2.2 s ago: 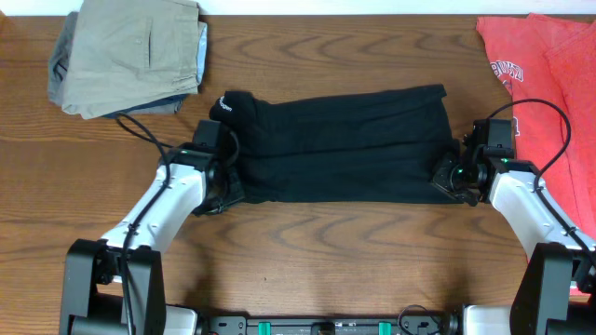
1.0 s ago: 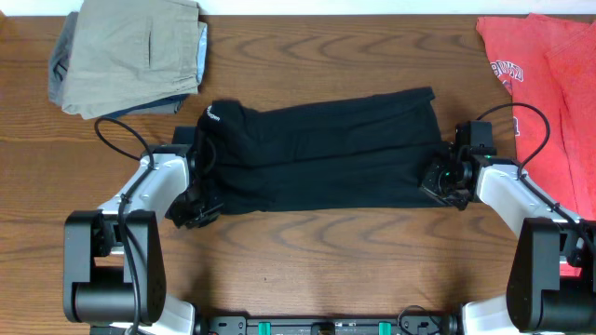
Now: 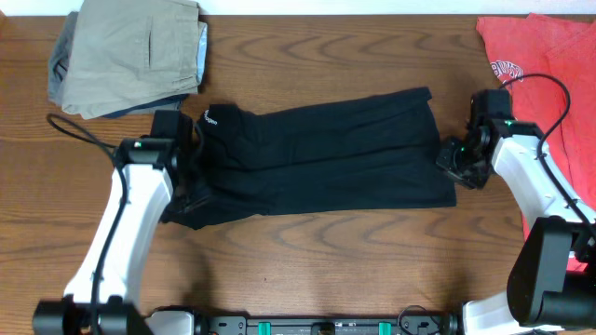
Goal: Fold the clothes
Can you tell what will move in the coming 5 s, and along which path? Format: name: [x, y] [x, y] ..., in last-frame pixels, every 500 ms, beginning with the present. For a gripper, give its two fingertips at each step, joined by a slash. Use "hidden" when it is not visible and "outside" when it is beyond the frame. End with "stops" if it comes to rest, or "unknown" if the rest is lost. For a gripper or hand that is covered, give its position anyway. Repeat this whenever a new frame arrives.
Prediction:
robot's left gripper: [181, 201]/[197, 193] [225, 196]/[257, 178] [233, 206]/[261, 182] [235, 206]/[261, 182] [239, 199]/[259, 180] [246, 184]/[254, 177] [249, 160]/[250, 159] [248, 140]/[249, 139] [244, 134]/[256, 125] [240, 122]/[254, 115] [237, 163]/[251, 155]
robot's right gripper: [438, 168]/[452, 177] [402, 159]/[434, 174] [401, 160]/[433, 174] [401, 161]/[434, 174] [401, 161]/[434, 174] [401, 161]/[434, 174] [401, 161]/[433, 174] [401, 161]/[433, 174] [402, 163]/[434, 175] [402, 164]/[434, 176] [392, 163]/[425, 173]

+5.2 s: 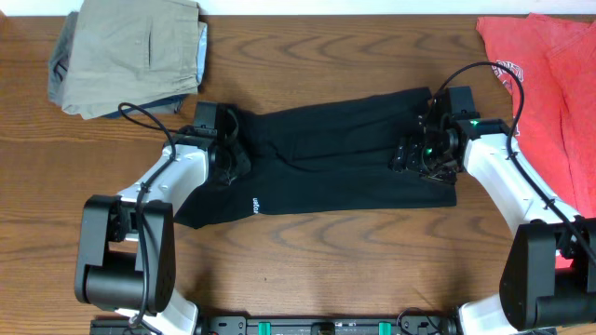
black T-shirt: [314, 158] [314, 158] [314, 158] [314, 158] [312, 158] [307, 160] [305, 161] [308, 162] [309, 162] [298, 169] [287, 177]
robot's left gripper: [240, 166]/[254, 158] [237, 150]/[251, 142] [194, 154]/[209, 144] [225, 178]/[238, 170] [226, 189]/[240, 181] [189, 199]/[201, 189] [157, 199]/[168, 187] [185, 188]/[197, 179] [232, 192]/[239, 188] [220, 205]/[226, 202] [195, 212]/[200, 209]
robot's right gripper: [392, 165]/[425, 175] [390, 164]/[422, 173] [372, 163]/[393, 165] [352, 182]/[352, 182] [358, 168]/[358, 168] [380, 167]/[380, 167] [391, 176]/[397, 177] [399, 167]/[405, 168] [417, 175]/[417, 175] [420, 180]/[420, 180] [416, 177]/[416, 177]

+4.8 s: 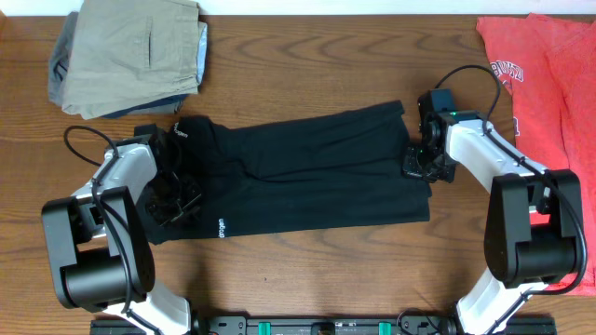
black T-shirt: [288, 177] [286, 177] [281, 180] [278, 181] [278, 181] [278, 181] [290, 183] [302, 184] [307, 184] stops
robot's left gripper: [197, 212]/[201, 209] [194, 213]/[199, 209] [186, 217]/[194, 212] [175, 215]/[184, 210] [175, 215]/[184, 210] [175, 215]/[184, 210] [174, 217]/[185, 210] [183, 211]/[194, 204] [194, 174]/[225, 158] [194, 138]/[223, 121] [192, 119]/[222, 109]
robot's right gripper: [418, 177]/[418, 177] [417, 177]/[417, 177] [439, 181]/[439, 181] [413, 173]/[413, 173] [379, 179]/[380, 179] [383, 183]/[383, 183] [384, 182]/[384, 182] [418, 188]/[418, 188] [421, 172]/[448, 183] [412, 173]/[444, 182] [406, 170]/[439, 178]

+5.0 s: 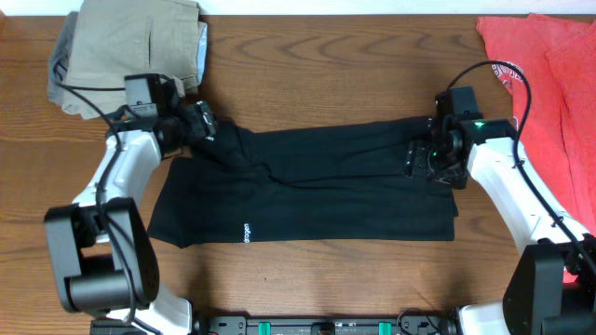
black T-shirt: [307, 184] [307, 184] [307, 184] [307, 184] [307, 184] [307, 184] [307, 184] [307, 184] [306, 188] [304, 194] [304, 198]
robot's left gripper: [192, 119]/[222, 109] [207, 126]/[224, 121] [216, 133]/[217, 133] [215, 136]/[216, 135] [215, 136]/[216, 136] [216, 136]/[216, 136] [216, 136]/[216, 136] [216, 136]/[216, 135] [205, 123]/[207, 122] [201, 154]/[203, 154] [196, 183]/[197, 183]
robot's right gripper: [406, 170]/[439, 178] [406, 170]/[437, 178] [408, 166]/[432, 172] [419, 120]/[452, 130] [414, 124]/[444, 131] [417, 126]/[437, 131] [416, 128]/[430, 132] [423, 130]/[425, 131] [433, 142]/[433, 142] [444, 142]/[444, 142] [445, 172]/[445, 172]

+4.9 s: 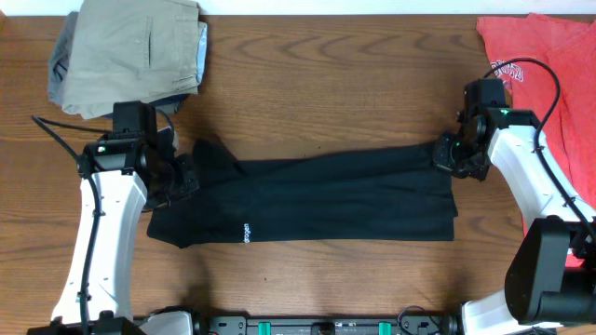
black T-shirt: [304, 197] [304, 200] [304, 200] [304, 200] [304, 200] [304, 200] [301, 202] [277, 202] [265, 204] [258, 205] [258, 205]
robot's left gripper: [196, 178]/[197, 177] [197, 204]/[198, 204] [202, 224]/[204, 223] [189, 231]/[217, 216] [204, 187]/[205, 187] [225, 192]/[226, 192] [219, 194]/[219, 194] [180, 198]/[181, 197] [167, 203]/[167, 202] [146, 209]/[167, 186] [141, 215]/[172, 182]
robot's right gripper: [445, 168]/[445, 168] [446, 185]/[446, 185] [446, 189]/[446, 189] [430, 184]/[462, 196] [425, 172]/[433, 175] [400, 174]/[404, 174] [397, 190]/[397, 190] [390, 189]/[390, 189] [397, 177]/[402, 178] [411, 166]/[434, 172] [387, 179]/[415, 188]

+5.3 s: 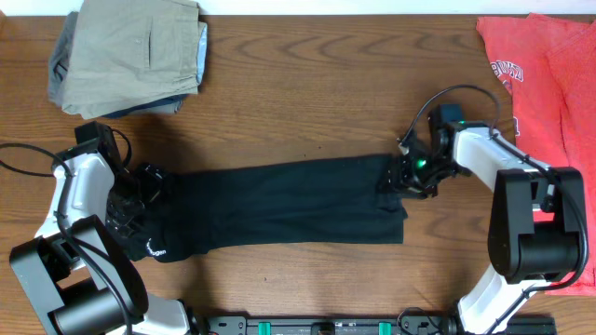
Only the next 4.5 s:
black T-shirt: [258, 206] [256, 206] [302, 200] [313, 194] [296, 196] [291, 197] stops
robot's left gripper: [141, 215]/[172, 182] [144, 215]/[174, 182] [155, 211]/[185, 178] [161, 207]/[192, 175] stops
robot's right gripper: [379, 190]/[392, 195] [386, 200]/[386, 200] [453, 173]/[453, 173] [427, 162]/[427, 162] [388, 156]/[388, 156] [353, 172]/[353, 172] [338, 175]/[345, 176] [329, 176]/[344, 179] [332, 175]/[354, 178] [325, 200]/[330, 200]

